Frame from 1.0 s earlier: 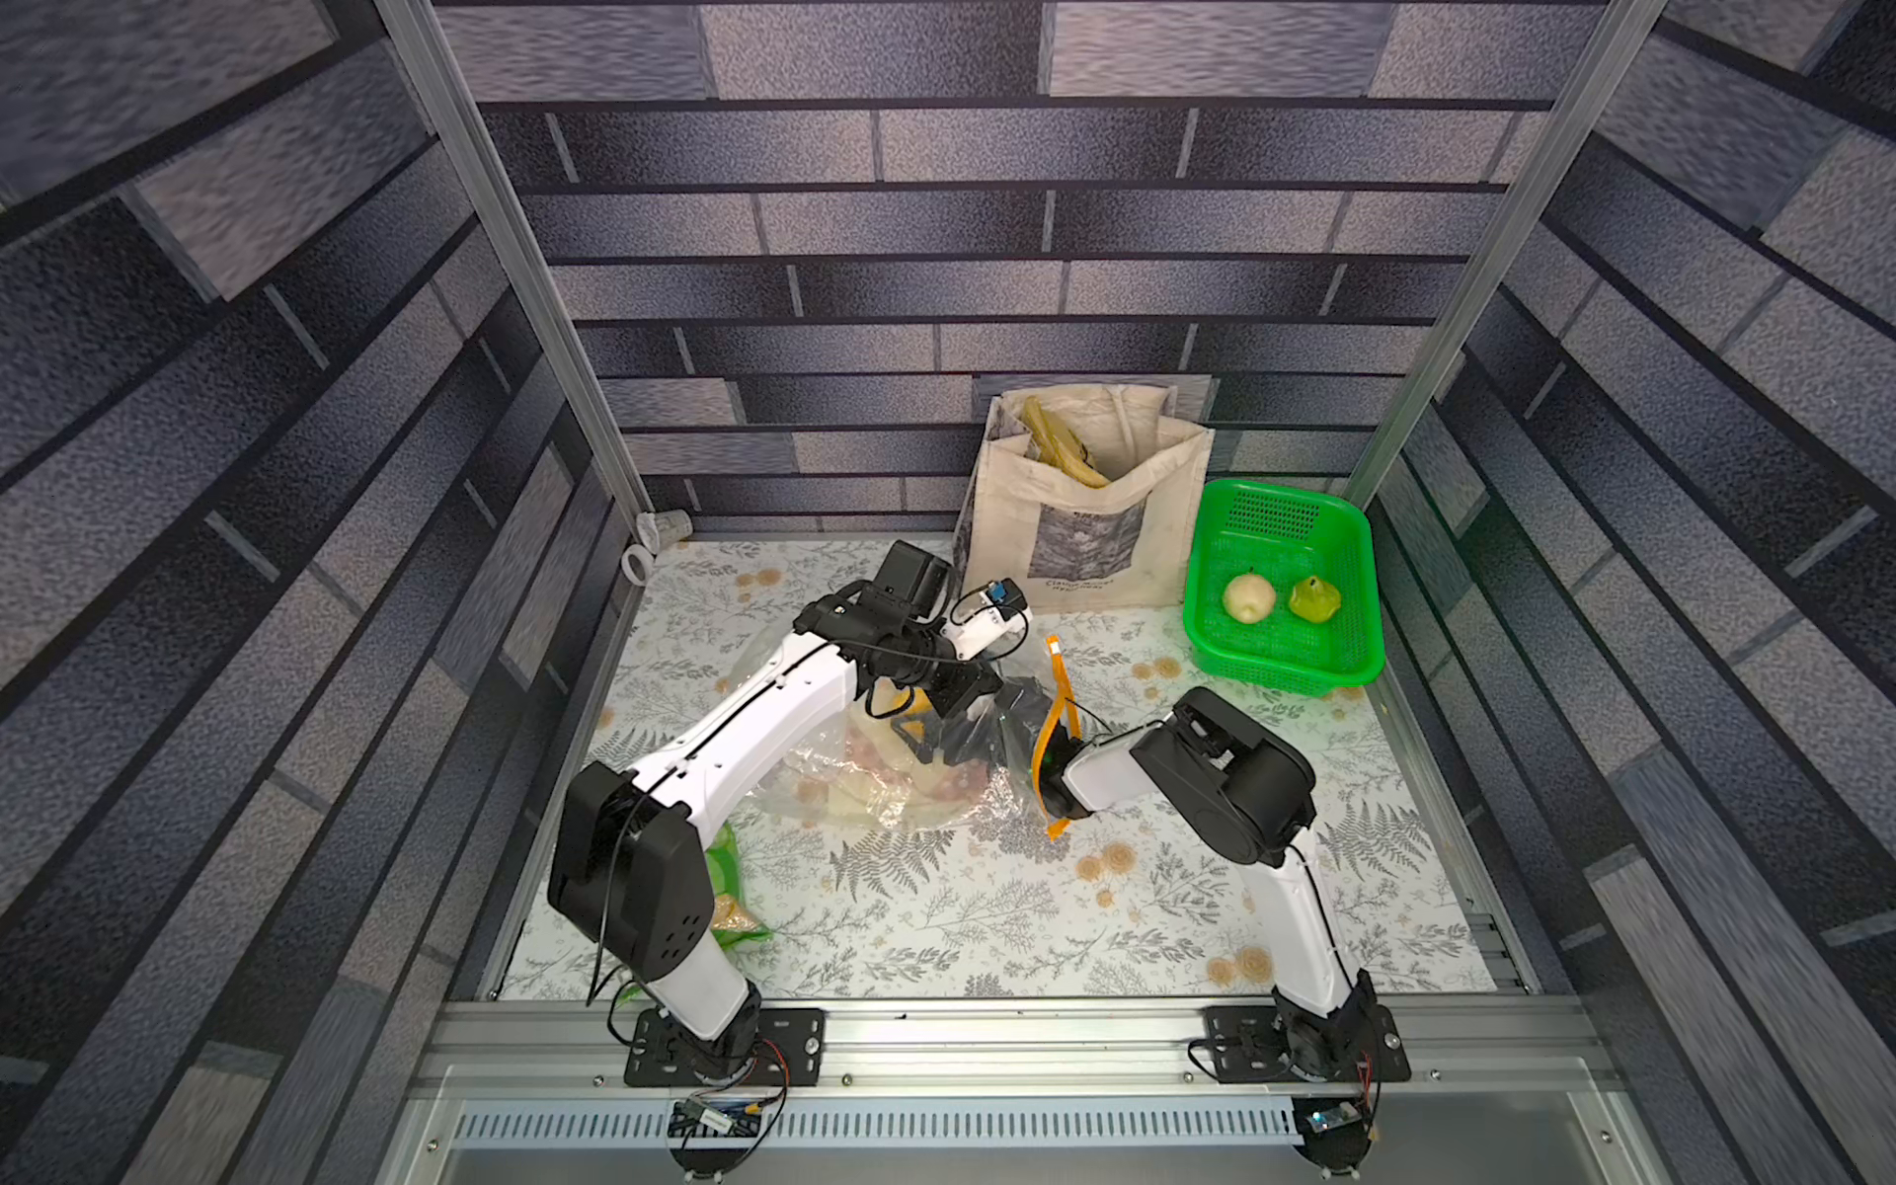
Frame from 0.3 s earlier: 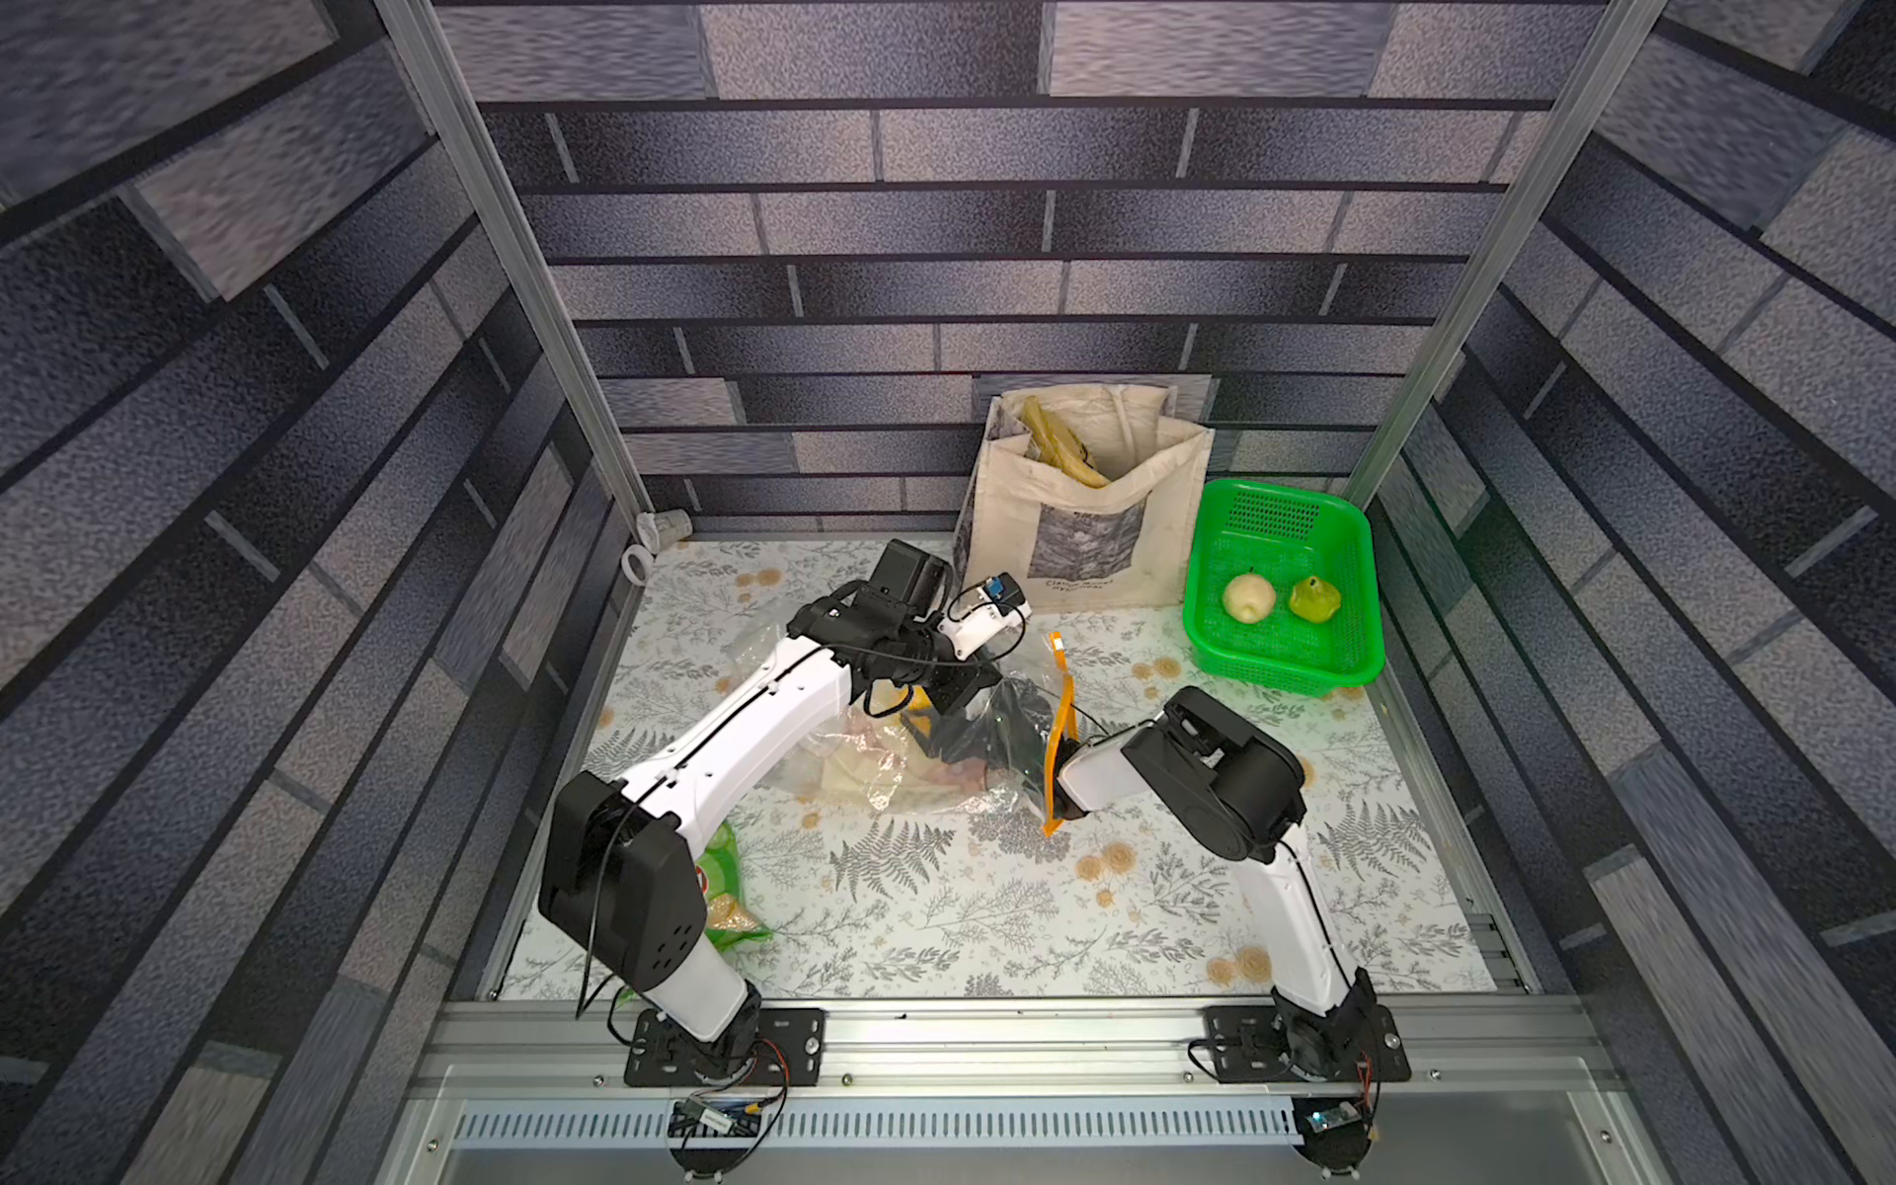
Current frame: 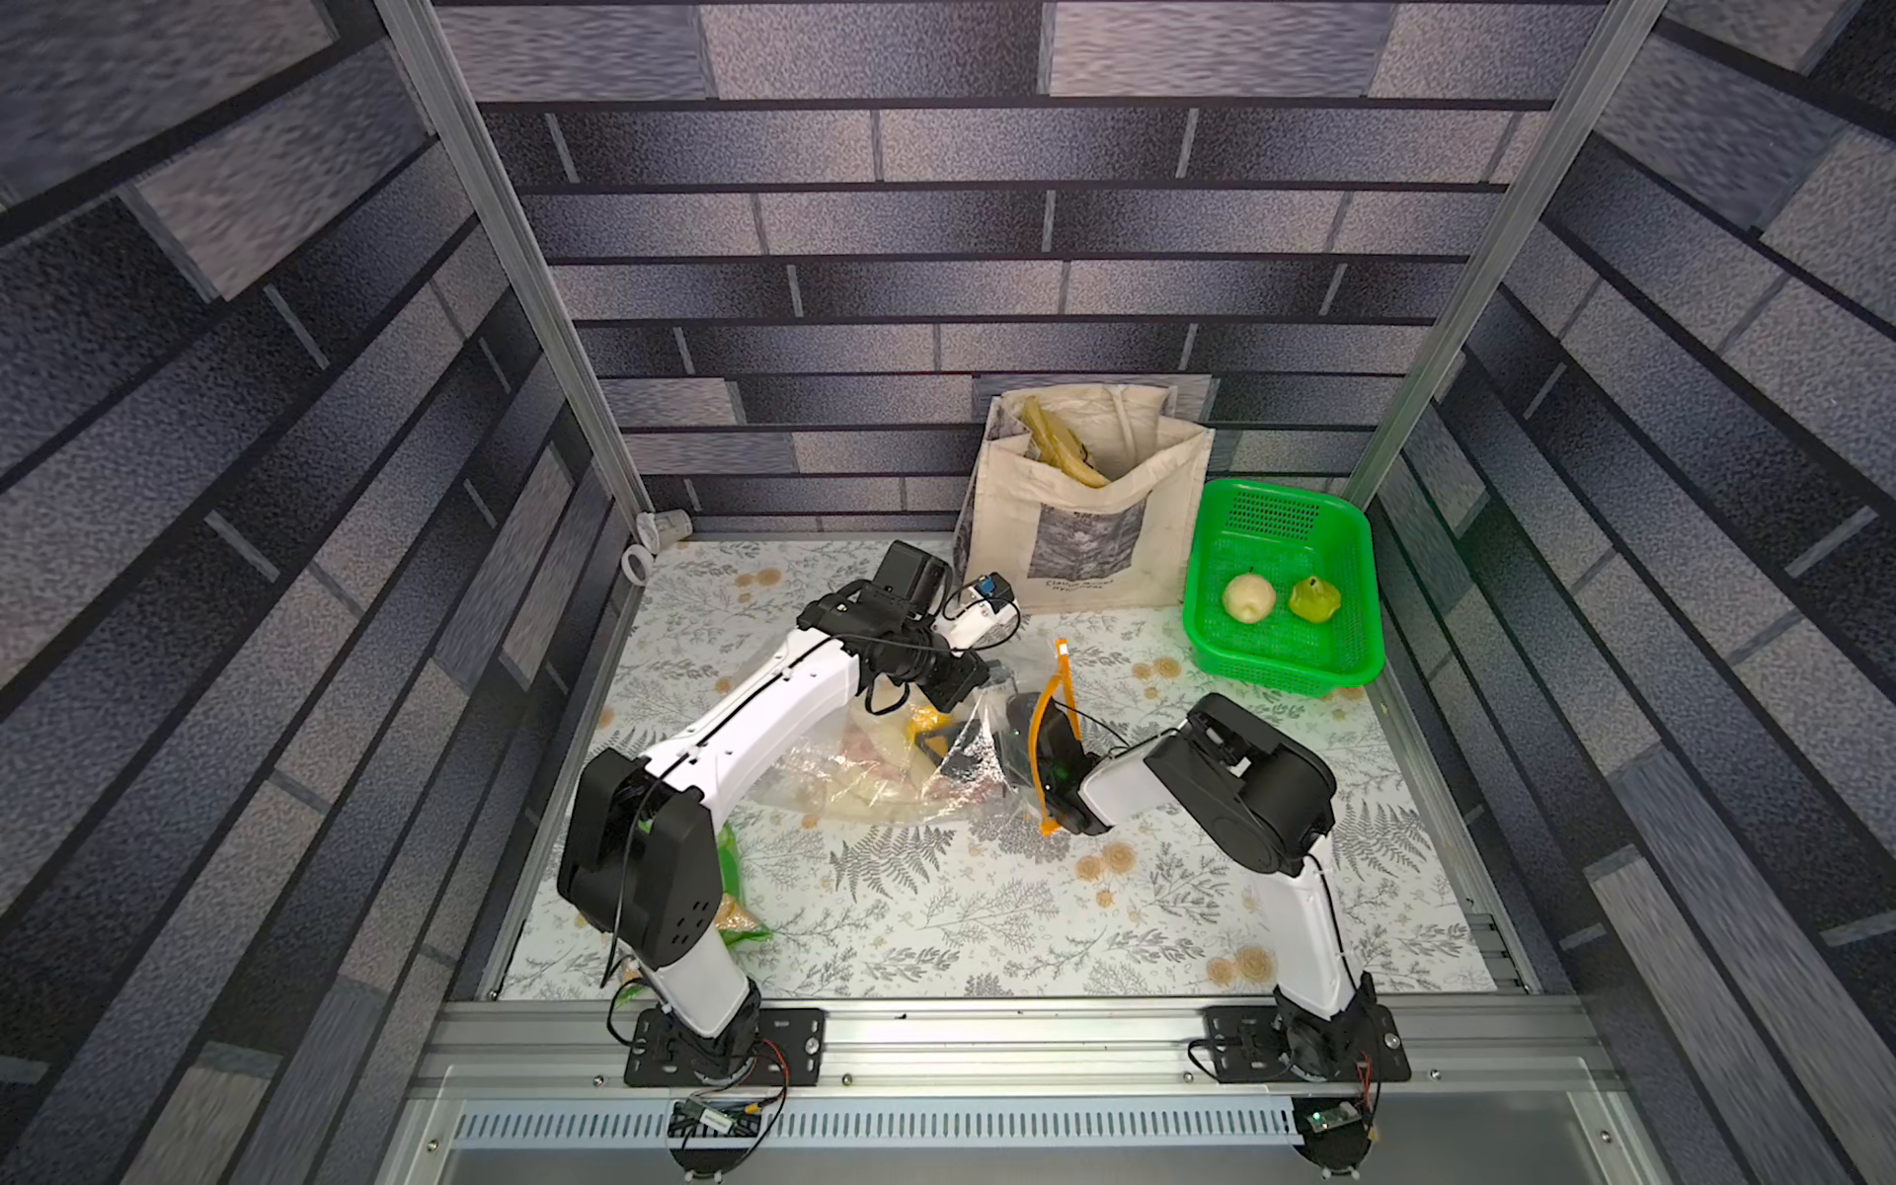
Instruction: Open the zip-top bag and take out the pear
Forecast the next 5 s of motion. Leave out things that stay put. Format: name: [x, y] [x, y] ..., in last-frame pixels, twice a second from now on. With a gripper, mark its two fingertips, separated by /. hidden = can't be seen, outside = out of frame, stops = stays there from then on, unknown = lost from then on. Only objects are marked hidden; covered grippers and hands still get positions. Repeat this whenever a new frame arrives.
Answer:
orange-yellow pear: [930, 726] [972, 741] [1019, 720] [1007, 712] [1043, 693] [1104, 674] [1204, 633] [1262, 572] hidden [1274, 619] [1256, 631]
robot's right gripper: [916, 739]/[942, 732] [961, 749]/[985, 745] [1016, 728]/[1041, 727] [994, 722]/[1020, 720] [1035, 700]/[1061, 701] [1085, 686]/[1111, 689] [1200, 626]/[1233, 641] [1253, 571]/[1285, 593] [1274, 581]/[1309, 602] [1264, 604]/[1309, 626] [1273, 593]/[1323, 619]

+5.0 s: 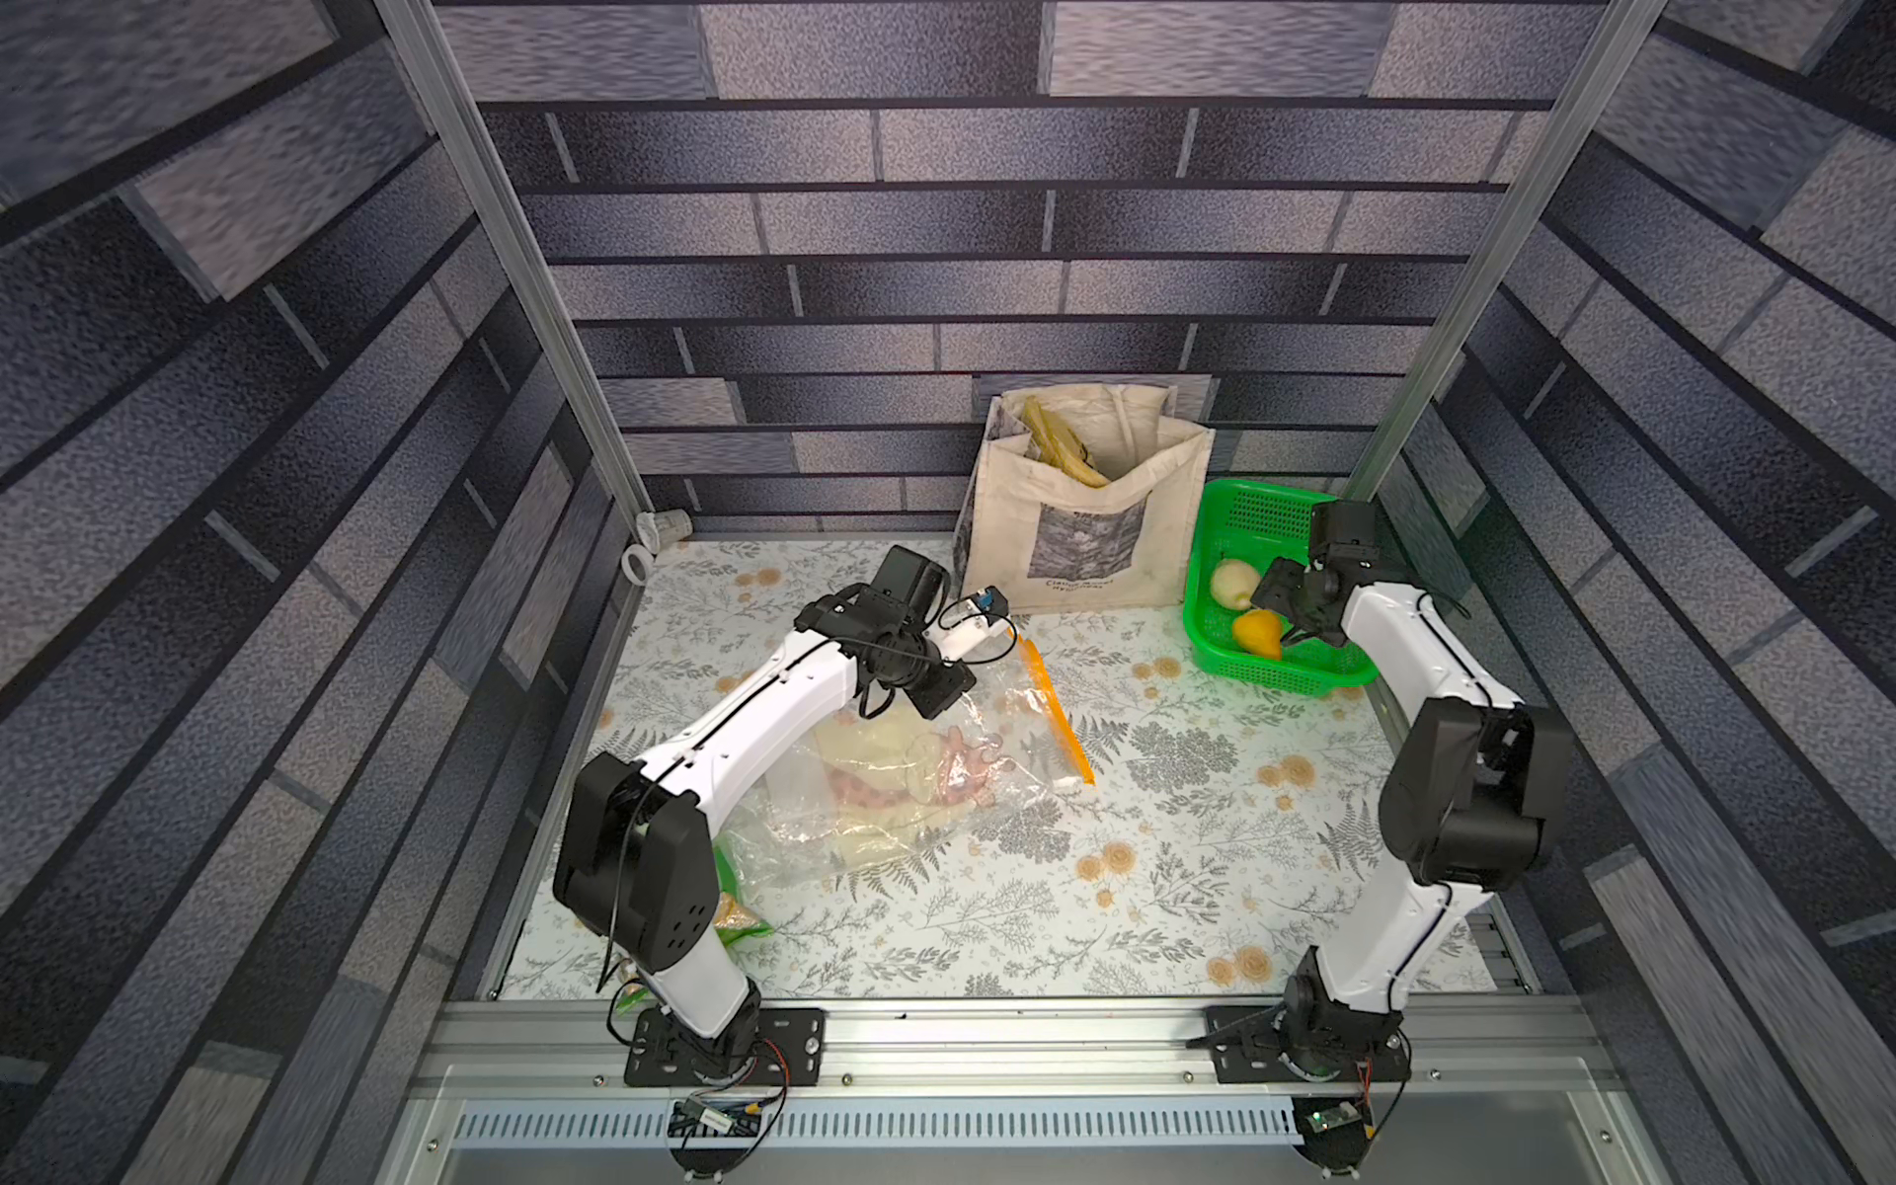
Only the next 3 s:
robot's left gripper: [962, 682]/[962, 682] [975, 640]/[987, 653] [927, 581]/[983, 617] [741, 653]/[812, 651] [690, 693]/[762, 677] [689, 698]/[760, 681] [714, 704]/[783, 692]
robot's right gripper: [1273, 593]/[1323, 619] [1239, 658]/[1285, 681] [1220, 694]/[1273, 711] [1206, 700]/[1273, 706] [1196, 695]/[1265, 697] stops

